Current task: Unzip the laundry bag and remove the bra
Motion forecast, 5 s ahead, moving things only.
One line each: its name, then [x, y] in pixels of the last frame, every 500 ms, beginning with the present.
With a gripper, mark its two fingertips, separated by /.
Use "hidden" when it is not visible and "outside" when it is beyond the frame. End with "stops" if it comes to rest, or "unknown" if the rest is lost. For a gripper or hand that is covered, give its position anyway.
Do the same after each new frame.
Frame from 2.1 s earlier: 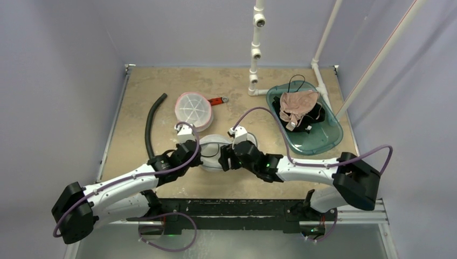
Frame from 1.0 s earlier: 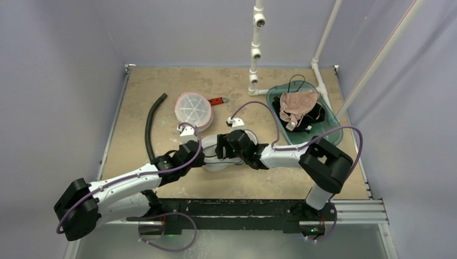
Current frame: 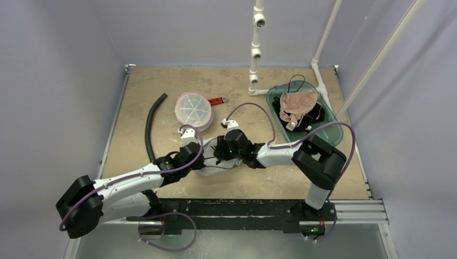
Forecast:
white mesh laundry bag with grey trim: [221, 155] [218, 154] [218, 155] [219, 156] [219, 160] [221, 161] [221, 164] stops
robot's left gripper: [203, 158]/[203, 158] [201, 158]/[202, 158] [199, 156]/[200, 156] [204, 142]/[205, 141] [198, 136]/[199, 136] [196, 140]/[204, 139] [200, 149]/[210, 149] [203, 153]/[205, 153] [205, 162]/[205, 162] [208, 165]/[209, 165] [208, 167]/[209, 167]
robot's right gripper: [214, 153]/[220, 152] [217, 149]/[217, 149] [221, 148]/[221, 148] [222, 152]/[222, 152] [223, 163]/[223, 163] [227, 162]/[227, 162] [229, 168]/[239, 159] [226, 157]/[231, 153] [218, 168]/[230, 161] [218, 165]/[233, 159] [220, 163]/[222, 162]

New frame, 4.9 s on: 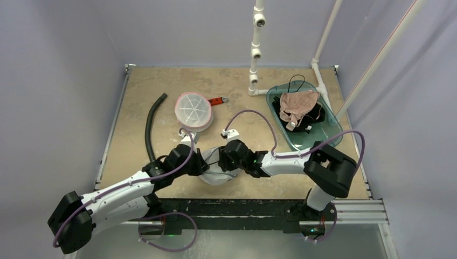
white mesh laundry bag with grey trim: [220, 166] [220, 167] [228, 164] [232, 160] [233, 158] [233, 157] [231, 157] [229, 157] [232, 158] [241, 160] [241, 161]
white bra with black straps: [220, 164] [219, 164] [226, 160] [229, 157] [231, 153] [231, 150] [232, 146] [233, 143] [234, 138] [236, 131] [237, 124]
robot's left gripper: [208, 167]/[209, 167] [207, 167]/[207, 167] [208, 159]/[209, 159] [211, 151]/[211, 151] [212, 143]/[213, 143] [214, 140]/[215, 140] [214, 144]/[215, 145] [210, 153]/[211, 153] [206, 157]/[207, 157] stops
robot's right gripper: [219, 164]/[225, 161] [222, 163]/[222, 163] [229, 156]/[229, 156] [233, 160]/[233, 160] [231, 168]/[231, 168] [237, 155]/[237, 155] [245, 139]/[245, 139] [248, 130]/[248, 130] [244, 128]/[244, 128] [246, 122]/[246, 122] [248, 110]/[248, 110]

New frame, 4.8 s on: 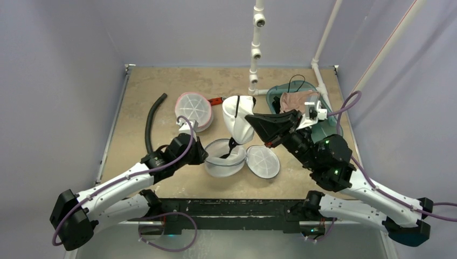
white mesh laundry bag with grey trim: [241, 160] [241, 163] [246, 167] stops
white bra with black straps: [237, 125] [236, 122] [235, 138] [237, 148] [241, 153] [243, 155] [242, 158] [239, 154] [238, 152] [238, 152] [239, 149]
robot's left gripper: [206, 154]/[207, 154] [202, 152]/[210, 152] [205, 154]/[216, 154] [211, 159]/[221, 159] [208, 152]/[217, 154] [213, 160]/[222, 162] [219, 163]/[222, 163] [217, 162]/[219, 163] stops
robot's right gripper: [247, 114]/[247, 114] [246, 110]/[246, 110] [244, 118]/[244, 118] [246, 141]/[246, 141] [248, 144]/[248, 144] [253, 145]/[253, 145] [253, 150]/[260, 151] [243, 162]/[252, 159] [238, 174]/[246, 169] [240, 171]/[241, 171] [245, 155]/[245, 155]

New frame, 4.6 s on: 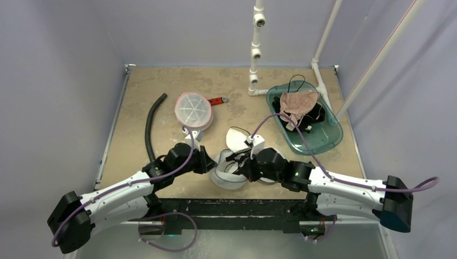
white bra with black straps: [238, 152] [240, 147] [242, 142] [244, 140] [251, 143] [257, 140] [260, 131] [257, 142] [260, 132] stops
robot's left gripper: [215, 164]/[216, 164] [216, 163]/[217, 163] [216, 163]/[216, 163] [207, 162]/[208, 162] [204, 151]/[214, 152] [206, 124]/[218, 129] [228, 133]/[236, 145] [235, 140]/[241, 152] [241, 143]/[245, 155] [247, 144]/[251, 151] [239, 144]/[247, 148]
robot's right gripper: [240, 170]/[240, 170] [247, 150]/[247, 150] [256, 136]/[256, 136] [252, 135]/[252, 135] [256, 120]/[256, 120] [261, 109]/[261, 109] [266, 104]/[266, 104] stops

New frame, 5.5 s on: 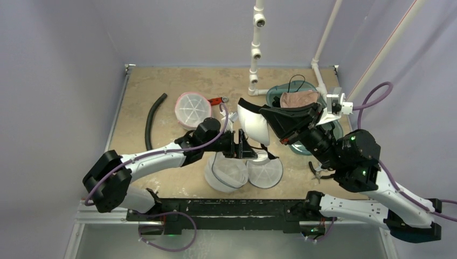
white bra with black straps: [255, 132] [255, 134] [254, 137] [250, 136] [247, 135] [244, 134] [245, 132] [247, 140] [246, 147] stops
robot's left gripper: [247, 155]/[257, 156] [254, 157]/[254, 157] [244, 141]/[245, 141] [236, 129]/[236, 129] [235, 126]/[236, 126] [236, 123]/[236, 123] [231, 121]/[232, 121] [230, 121]/[230, 121] [228, 121]/[229, 121] [220, 124]/[221, 124] [221, 122]/[221, 122]
robot's right gripper: [260, 107]/[260, 107] [263, 105]/[263, 105] [268, 106]/[268, 106] [257, 114]/[257, 114] [240, 115]/[240, 115] [235, 117]/[238, 116] [231, 123]/[244, 117] [237, 121]/[254, 113] [252, 127]/[268, 122] [263, 151]/[274, 156] [259, 165]/[268, 175]

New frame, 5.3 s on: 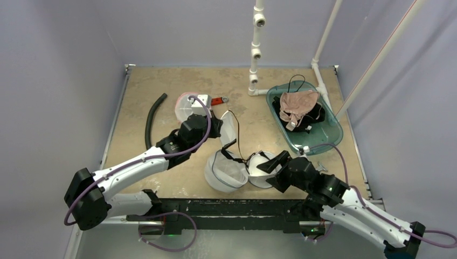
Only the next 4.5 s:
white mesh laundry bag with grey trim: [242, 170] [242, 170] [242, 170] [242, 171] [242, 172] [243, 174] [242, 176] [241, 180] stops
white bra with black straps: [244, 148] [245, 148] [248, 140] [250, 128] [242, 137] [234, 147] [234, 151] [236, 153] stops
robot's left gripper: [221, 121]/[222, 121] [222, 122]/[223, 122] [228, 123]/[229, 123] [236, 121]/[236, 121] [230, 135]/[230, 135] [226, 144]/[227, 143] [221, 148]/[227, 145] [222, 153]/[230, 150] stops
robot's right gripper: [258, 167]/[266, 179] [261, 166]/[267, 174] [265, 147]/[265, 147] [244, 131]/[244, 131] [242, 141]/[242, 141] [232, 154]/[234, 153] [224, 161]/[233, 156] [223, 164]/[235, 157] [226, 164]/[238, 156] [232, 162]/[234, 160]

